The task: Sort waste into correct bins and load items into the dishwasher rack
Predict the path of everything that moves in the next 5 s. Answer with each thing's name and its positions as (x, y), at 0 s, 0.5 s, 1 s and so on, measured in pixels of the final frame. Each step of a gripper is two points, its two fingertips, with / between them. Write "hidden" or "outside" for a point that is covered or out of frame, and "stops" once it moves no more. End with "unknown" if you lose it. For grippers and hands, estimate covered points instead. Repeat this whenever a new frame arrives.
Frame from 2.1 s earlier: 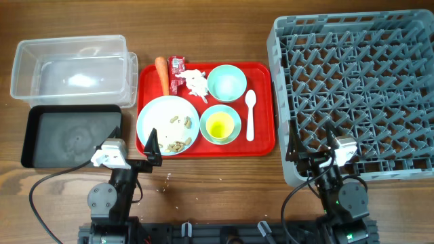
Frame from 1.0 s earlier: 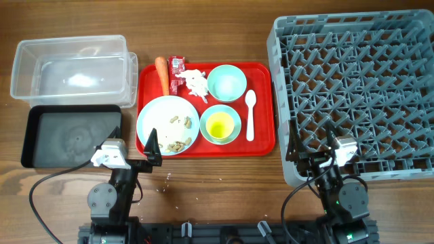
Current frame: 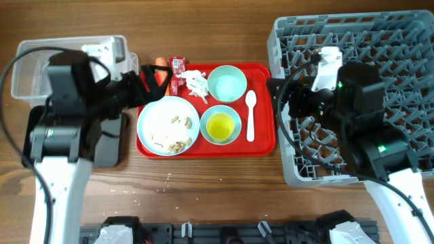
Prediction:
yellow cup: (220, 126) (220, 126) (220, 117) (195, 81) (204, 85) (205, 84) (212, 88) (223, 94) (284, 121) (317, 139) (309, 144)
robot's left gripper: (143, 79)/(171, 71) (194, 110)/(217, 109) (209, 116)/(209, 116) (181, 84)/(181, 84) (195, 89)/(195, 89) (201, 92)/(201, 92) (208, 96)/(208, 96) (209, 100)/(214, 94) (177, 89)/(190, 78) (175, 92)/(190, 80) (170, 95)/(186, 83)
robot's right gripper: (265, 80)/(300, 78) (279, 92)/(312, 98) (276, 95)/(309, 101) (264, 84)/(289, 84) (215, 112)/(222, 86) (213, 101)/(224, 83) (222, 110)/(228, 82) (221, 104)/(225, 85) (318, 114)/(338, 125) (299, 120)/(330, 135) (241, 101)/(262, 99)

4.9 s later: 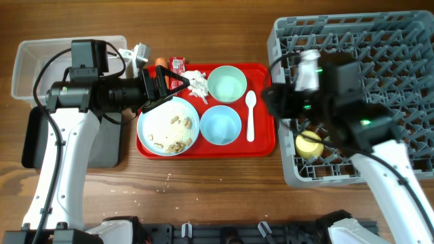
light blue bowl: (220, 125) (220, 125) (222, 126) (250, 98) (353, 31) (363, 52) (360, 58) (360, 62) (333, 77) stops
robot's left gripper: (172, 95)/(188, 83) (111, 111)/(140, 89) (104, 111)/(133, 87) stops
robot's right gripper: (256, 93)/(279, 92) (234, 118)/(247, 117) (240, 119)/(240, 119) (273, 93)/(274, 93) (370, 42)/(370, 42) (375, 49)/(375, 49) (370, 56)/(371, 56) (376, 56)/(377, 56) (307, 71)/(329, 63) (234, 80)/(251, 78) (244, 84)/(249, 84)

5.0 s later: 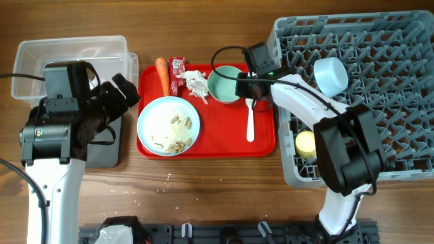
mint green bowl: (227, 83) (276, 62) (400, 51) (400, 63) (401, 75) (387, 75) (368, 79) stops
white plastic spoon: (250, 115) (250, 115) (250, 115) (250, 115) (250, 115) (250, 115) (250, 115) (250, 115) (250, 115) (250, 115) (257, 85)
robot's right gripper: (244, 84)/(249, 84) (293, 48)/(294, 48) (417, 58)/(417, 58) (417, 56)/(417, 56) (419, 71)/(420, 71) (389, 51)/(409, 49) (335, 6)/(364, 14) (243, 10)/(279, 7) (222, 89)/(250, 83) (242, 117)/(257, 118) (254, 95)/(256, 95)

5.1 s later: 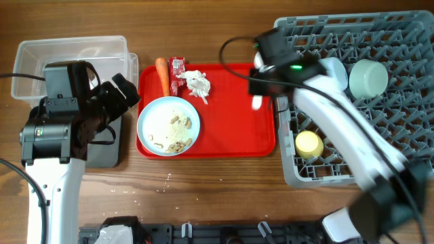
white plastic spoon: (258, 81) (285, 84) hidden hidden hidden hidden hidden hidden hidden hidden hidden
crumpled white napkin: (195, 84) (195, 84) (195, 84) (195, 84) (195, 84) (195, 84) (195, 84) hidden hidden hidden (109, 76)
robot's left gripper: (104, 111)/(133, 87) (104, 111)/(133, 87) (104, 111)/(133, 87) (104, 111)/(133, 87) (104, 111)/(133, 87) (104, 111)/(133, 87) (104, 111)/(133, 87) (153, 91)/(181, 79) (196, 91)/(207, 90) (142, 55)/(142, 55) (112, 73)/(130, 58)
robot's right gripper: (258, 81)/(261, 81) (295, 77)/(300, 77) (263, 71)/(295, 64) (278, 90)/(317, 80) (299, 110)/(341, 102) (292, 128)/(330, 120) (290, 130)/(326, 122) stops

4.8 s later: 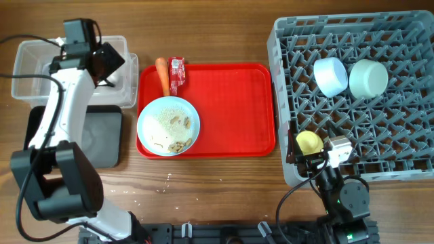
red wrapper: (177, 75) (177, 75) hidden hidden (189, 69) hidden (102, 75) (102, 75) (102, 75) hidden hidden
orange carrot: (163, 76) hidden hidden hidden hidden (163, 76) (163, 76) hidden (157, 80) (129, 101) (115, 120)
robot's left gripper: (94, 76)/(116, 59) (172, 77)/(188, 75) (180, 84)/(183, 84) (171, 79)/(194, 77) (191, 83)/(191, 83) (130, 55)/(130, 55) (124, 71)/(147, 61) (154, 79)/(174, 75) (157, 70)/(163, 69) (114, 108)/(117, 106) (77, 155)/(85, 133)

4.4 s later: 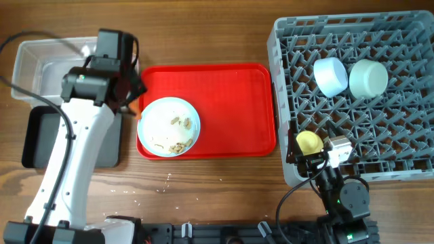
orange carrot: (132, 97) (118, 116) (104, 135) (92, 152) stops
light blue plate: (169, 127) (169, 127) (169, 127) (169, 127) (167, 125) (166, 123) (164, 121) (131, 123) (110, 126) (104, 128) (92, 123)
peanut and rice scraps: (174, 134) (174, 134) (174, 134) (174, 134) (172, 132) (170, 131) (169, 129) (136, 131) (113, 136) (107, 142) (105, 142)
robot's left gripper: (123, 93)/(125, 92) (85, 145)/(90, 136) (126, 124)/(146, 108) (202, 135)/(211, 137) (200, 134)/(207, 136) (198, 136)/(198, 136) (192, 129)/(192, 129) (162, 118)/(162, 118) (137, 110)/(137, 110) (112, 111)/(112, 111) (87, 110)/(87, 110)

